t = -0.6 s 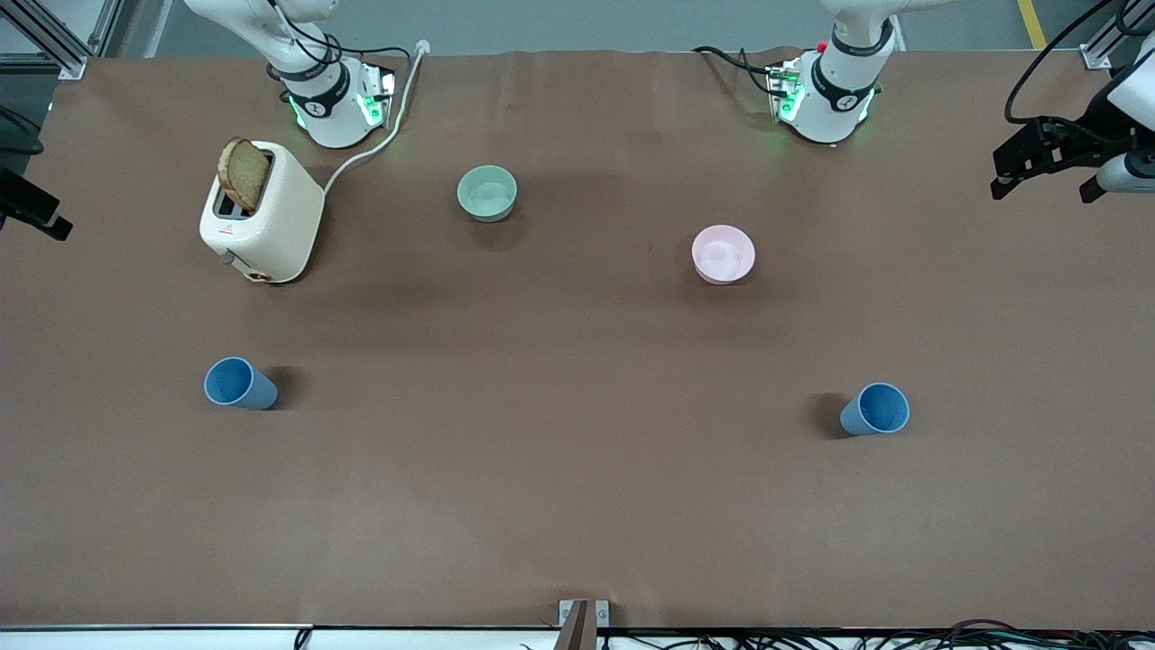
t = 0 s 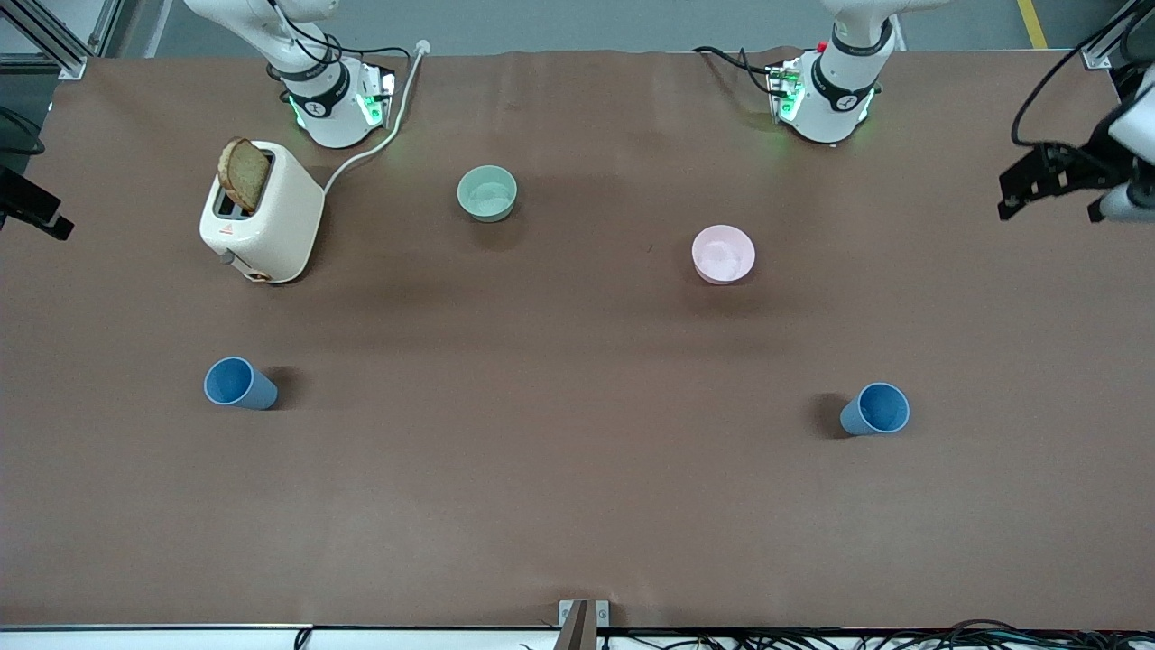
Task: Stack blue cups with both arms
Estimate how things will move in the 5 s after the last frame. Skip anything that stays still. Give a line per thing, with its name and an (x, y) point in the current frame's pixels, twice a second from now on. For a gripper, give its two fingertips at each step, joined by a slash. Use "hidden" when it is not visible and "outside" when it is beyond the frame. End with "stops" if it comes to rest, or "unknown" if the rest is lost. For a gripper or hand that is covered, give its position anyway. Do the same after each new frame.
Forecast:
blue cup: (240, 385) (240, 385) (240, 385) (240, 385) (238, 383) (236, 382) (237, 381) (288, 383) (338, 385) (392, 383) (487, 335)
blue cup: (875, 410) (875, 410) (875, 410) (874, 410) (830, 395) (787, 380) (742, 366) (683, 354) (623, 342) (568, 330) (568, 330)
robot's left gripper: (1005, 216)/(1088, 218) (992, 346)/(1060, 345) (915, 397)/(969, 393) (890, 402)/(928, 396) (899, 404)/(902, 404) (890, 406)/(893, 406) (760, 358)/(763, 357) (636, 326)/(639, 325) (582, 315)/(585, 314) (572, 327)/(589, 318) (643, 354)/(696, 331)
robot's right gripper: outside/(67, 232) outside/(72, 242) (69, 313)/(137, 317) (149, 383)/(204, 382) (178, 391)/(229, 389) (209, 390)/(224, 389) (206, 384)/(209, 383) (199, 395)/(202, 395) (275, 400)/(278, 401) (372, 379)/(375, 379) (467, 331)/(470, 331)

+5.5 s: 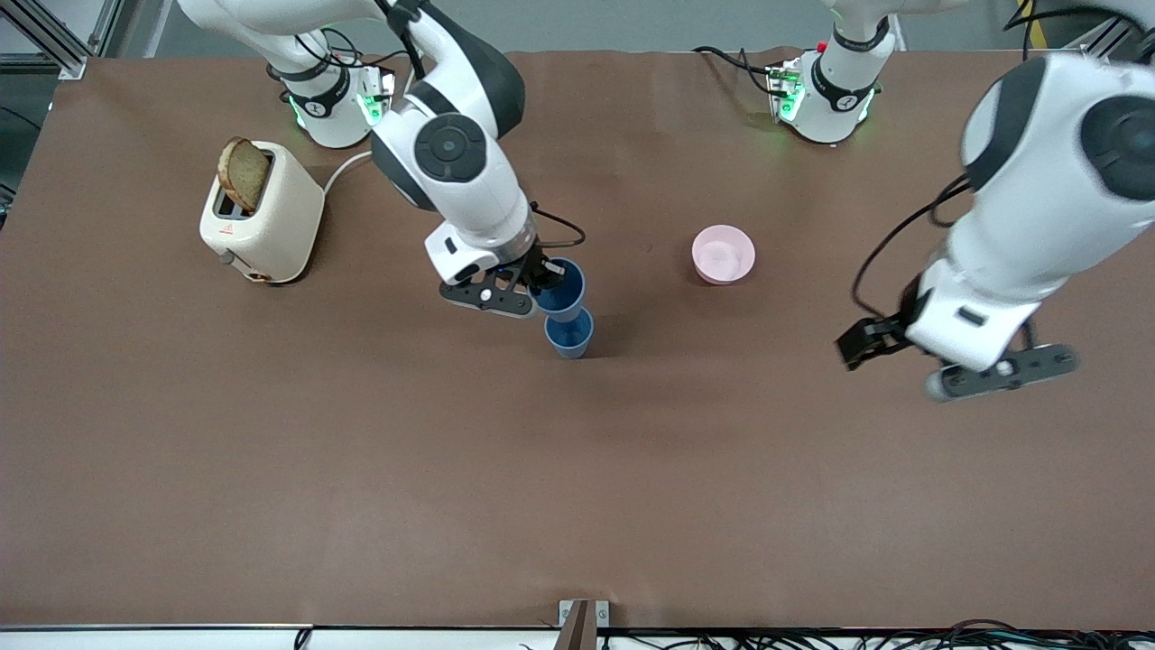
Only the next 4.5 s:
blue cup: (559, 291) (572, 302) (574, 309) (571, 315) (568, 327) stops
robot's left gripper: (852, 361)/(921, 346) (955, 279)/(1039, 270) (1003, 223)/(1089, 220) (977, 172)/(1059, 170) (977, 171)/(1058, 169) (972, 186)/(1052, 184) (975, 191)/(1057, 189) (979, 192)/(1060, 190) (977, 194)/(1058, 192) (969, 202)/(1049, 201)
robot's right gripper: (534, 288)/(537, 289) (548, 298)/(551, 298) (549, 304)/(552, 305) (546, 308)/(549, 309) (539, 307)/(558, 311) (438, 303)/(493, 322) (170, 288)/(242, 308) outside/(63, 229) outside/(58, 243) outside/(60, 247)

